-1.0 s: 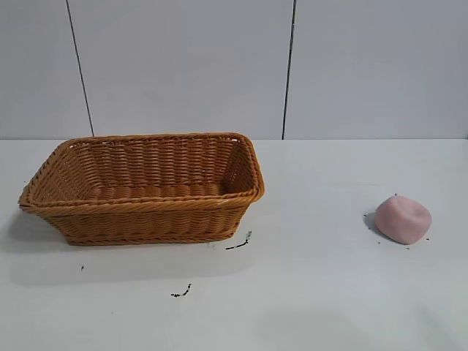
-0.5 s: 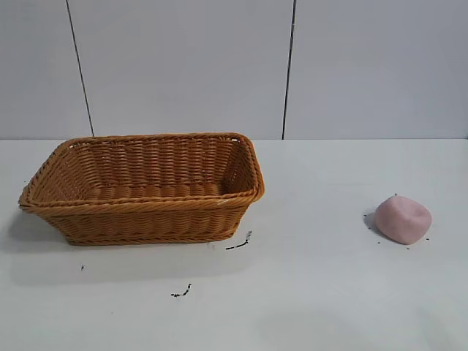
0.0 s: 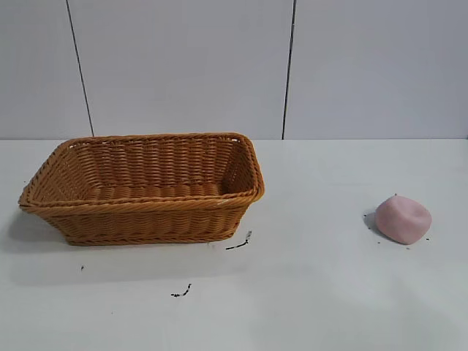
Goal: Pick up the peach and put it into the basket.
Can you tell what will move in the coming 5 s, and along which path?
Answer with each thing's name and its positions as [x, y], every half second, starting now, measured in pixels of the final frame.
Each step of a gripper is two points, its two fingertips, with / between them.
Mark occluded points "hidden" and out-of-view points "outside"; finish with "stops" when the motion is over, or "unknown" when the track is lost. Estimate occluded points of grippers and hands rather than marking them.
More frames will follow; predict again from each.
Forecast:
pink peach: [403, 219] [403, 219] [403, 219] [403, 219] [403, 219] [403, 219] [405, 211] [403, 147] [323, 63] [217, 99] [176, 162]
gripper: outside outside [417, 171]/[467, 175] [393, 199]/[464, 204] [381, 197]/[450, 198] [374, 206]/[442, 204] [383, 217]/[432, 214] [398, 153]/[411, 147] [318, 70]/[330, 63] [213, 107]/[223, 100] [163, 141]/[190, 131]

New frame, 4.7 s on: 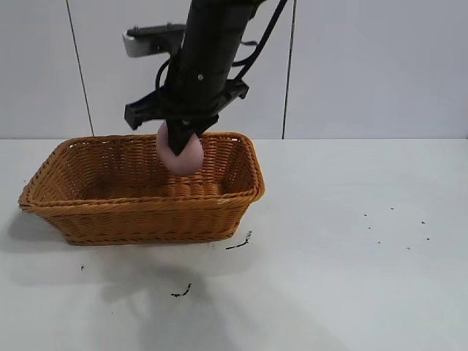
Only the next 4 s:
pink peach: [180, 148] [174, 173] [169, 192] stops
gripper: [177, 155]/[186, 147] [152, 130]/[194, 119] [161, 103]/[225, 91] [286, 82]/[345, 78] [346, 80]/[410, 77] [426, 59]/[453, 57] outside outside outside

